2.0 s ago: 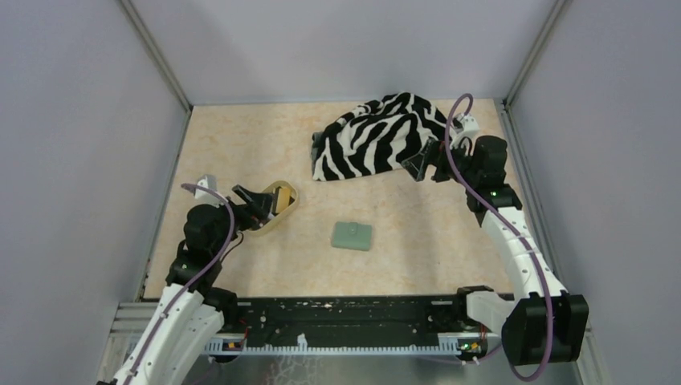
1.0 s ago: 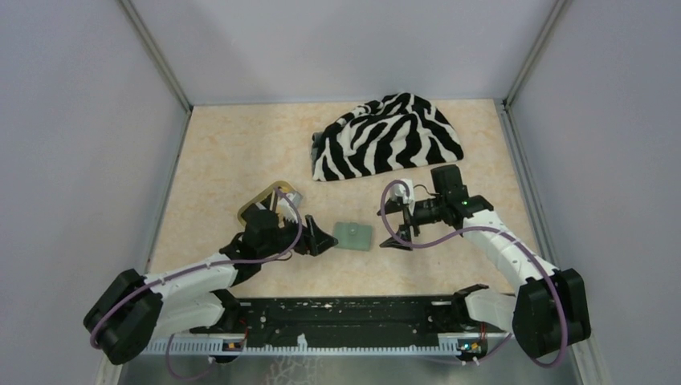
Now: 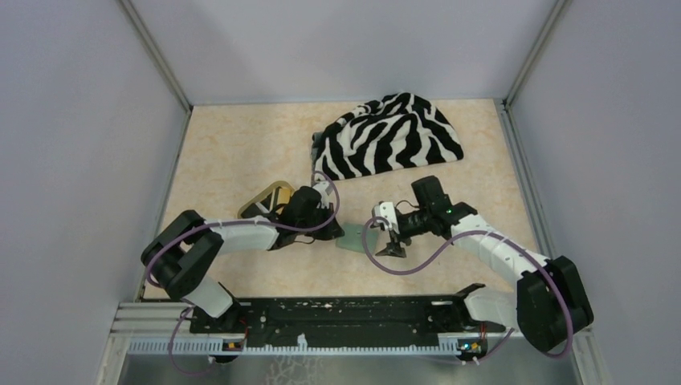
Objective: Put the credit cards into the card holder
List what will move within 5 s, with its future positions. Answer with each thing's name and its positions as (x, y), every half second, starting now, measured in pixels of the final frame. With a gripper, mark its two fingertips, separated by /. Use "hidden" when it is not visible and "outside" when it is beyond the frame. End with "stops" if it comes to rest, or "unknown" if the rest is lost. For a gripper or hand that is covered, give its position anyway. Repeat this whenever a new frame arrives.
green card holder: (356, 238) (364, 256) (366, 262) (367, 264) (367, 264) (368, 258) (375, 233) (375, 231) (379, 225) stops
robot's left gripper: (343, 233)/(343, 233) (349, 247)/(349, 247) (353, 252)/(353, 252) (353, 253)/(353, 253) (352, 251)/(352, 251) (352, 243)/(354, 244) (337, 229)/(355, 232) (336, 238)/(349, 238) (340, 239)/(349, 239) (351, 238)/(354, 238) (365, 228)/(368, 228)
robot's right gripper: (375, 253)/(370, 229) (370, 257)/(366, 246) (369, 260)/(364, 249) (368, 260)/(365, 254) (368, 256)/(367, 254) (370, 243)/(370, 241) (371, 217)/(371, 215) (376, 206)/(377, 204) (396, 202)/(398, 199) (398, 197)/(405, 188) (375, 222)/(377, 215)

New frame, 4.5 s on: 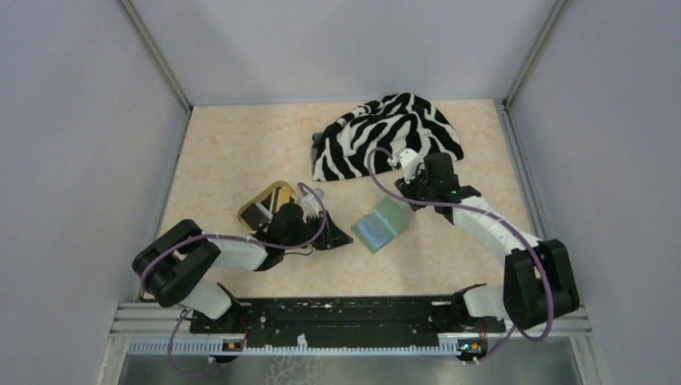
robot's left gripper: (349, 239)/(352, 239) (362, 231)/(365, 230) (378, 218)/(381, 218) (389, 211)/(394, 210) (389, 206)/(395, 204) (389, 205)/(395, 203) (369, 202)/(375, 203) (318, 208)/(333, 216) (325, 235)/(335, 237) (347, 233)/(358, 230) (354, 234)/(364, 231)
robot's right gripper: (405, 197)/(413, 190) (379, 218)/(382, 208) (385, 209)/(386, 205) (387, 207)/(389, 204) (400, 203)/(401, 202) (402, 211)/(403, 210) (403, 216)/(404, 215) stops

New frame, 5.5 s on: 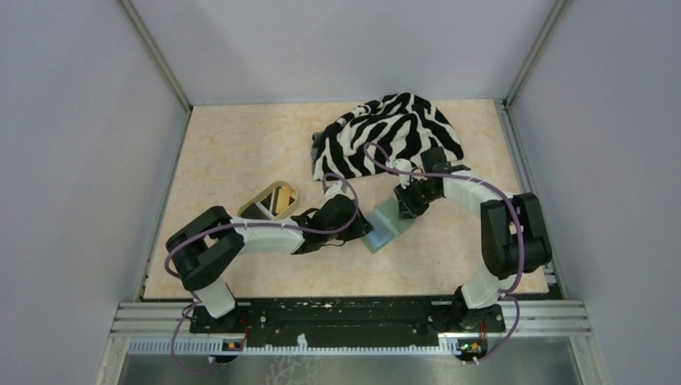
robot's left gripper: (364, 229)/(372, 227) (364, 228)/(375, 225) (366, 226)/(377, 222) (372, 221)/(383, 218) (379, 213)/(391, 211) (385, 210)/(395, 209) (395, 206)/(400, 205) (395, 205)/(400, 204) (380, 191)/(387, 190) (351, 217)/(363, 216) (361, 225)/(368, 223)
robot's right gripper: (399, 218)/(401, 216) (399, 218)/(401, 216) (399, 218)/(401, 216) (398, 219)/(400, 217) (399, 216)/(402, 212) (392, 211)/(399, 194) (392, 222)/(392, 215) (400, 217)/(400, 215) (403, 222)/(404, 220) (392, 229)/(395, 223) (384, 231)/(388, 224)

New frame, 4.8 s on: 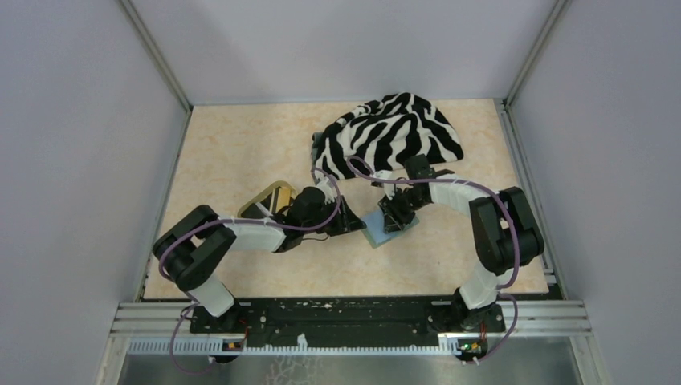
robot's left gripper: (358, 226)/(366, 224) (363, 229)/(370, 227) (362, 229)/(370, 226) (364, 227)/(373, 224) (372, 227)/(380, 224) (381, 224)/(387, 221) (393, 214)/(399, 212) (399, 217)/(405, 214) (385, 210)/(392, 209) (350, 214)/(365, 214) (355, 231)/(365, 231)
robot's right gripper: (385, 231)/(389, 225) (379, 232)/(383, 226) (377, 233)/(381, 228) (377, 233)/(381, 228) (381, 231)/(386, 226) (382, 229)/(388, 224) (394, 216)/(402, 210) (401, 209)/(407, 204) (403, 214)/(405, 214) (390, 226)/(395, 222) (386, 229)/(391, 225)

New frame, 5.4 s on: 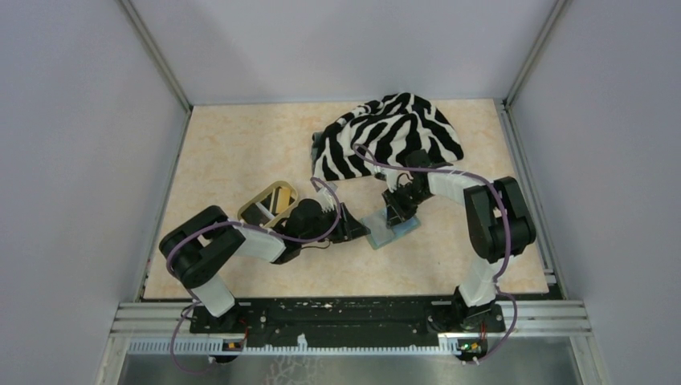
robot's left gripper: (363, 232)/(370, 230) (363, 234)/(371, 232) (366, 234)/(373, 231) (370, 226)/(379, 224) (360, 211)/(369, 211) (328, 228)/(347, 228) (332, 231)/(347, 231) (345, 243)/(353, 241) (361, 241)/(363, 240) stops
robot's right gripper: (387, 226)/(388, 225) (383, 231)/(383, 231) (381, 233)/(383, 232) (382, 231)/(385, 227) (388, 254)/(384, 226) (379, 255)/(372, 231) (375, 250)/(372, 234) (374, 244)/(373, 239) (374, 244)/(374, 242) (375, 245)/(375, 244) (375, 239)/(375, 239)

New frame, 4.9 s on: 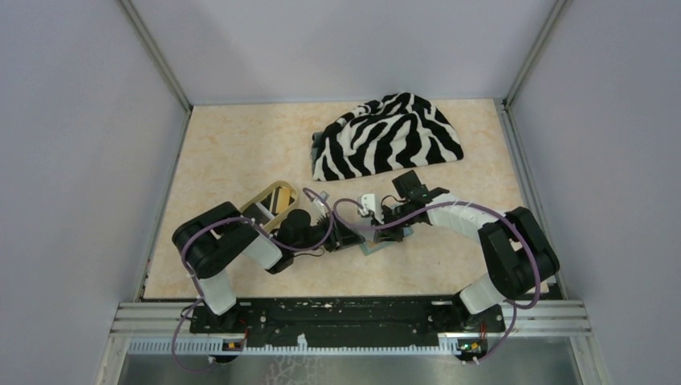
robot's left gripper: (363, 240)/(365, 239) (366, 232)/(368, 232) (366, 232)/(368, 231) (372, 223)/(375, 222) (381, 212)/(385, 212) (389, 210)/(394, 209) (331, 172)/(347, 174) (273, 195)/(296, 185) (253, 215)/(278, 198) (251, 222)/(272, 208) (251, 222)/(266, 211)
robot's right gripper: (375, 240)/(375, 240) (377, 227)/(377, 227) (379, 219)/(379, 219) (379, 218)/(379, 218) (388, 204)/(394, 196) (396, 195)/(401, 187) (387, 193)/(390, 173) (384, 206)/(386, 187) stops

